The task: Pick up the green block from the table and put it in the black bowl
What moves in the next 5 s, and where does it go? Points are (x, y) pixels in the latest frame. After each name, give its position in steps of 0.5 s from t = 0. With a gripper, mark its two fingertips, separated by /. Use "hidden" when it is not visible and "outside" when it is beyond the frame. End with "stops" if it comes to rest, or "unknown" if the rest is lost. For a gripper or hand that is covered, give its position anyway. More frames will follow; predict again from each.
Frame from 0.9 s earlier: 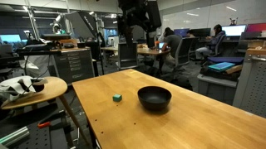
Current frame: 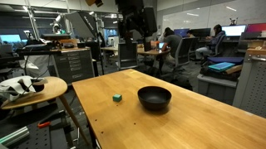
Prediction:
gripper: (148, 51)/(131, 51) (132, 65)/(125, 63) (124, 71)/(122, 69) (125, 78)/(125, 74) (122, 87)/(125, 82) (117, 90)/(122, 85) (116, 93)/(123, 88) (114, 96)/(122, 90) (113, 99)/(120, 93) (116, 99)/(119, 96) (116, 97)/(120, 94)

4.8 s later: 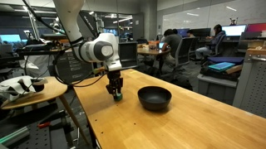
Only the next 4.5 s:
green block: (118, 97) (121, 90) (127, 86) (140, 88) (152, 89) (158, 93) (159, 99) stops
gripper: (116, 98)/(119, 95) (118, 93)/(121, 90) (124, 85)/(127, 82) (139, 85)/(141, 82) (154, 90)/(155, 86) (157, 94)/(157, 90) (159, 95)/(156, 88) (160, 92)/(155, 83) (157, 80)/(148, 74) (154, 74)/(143, 69)

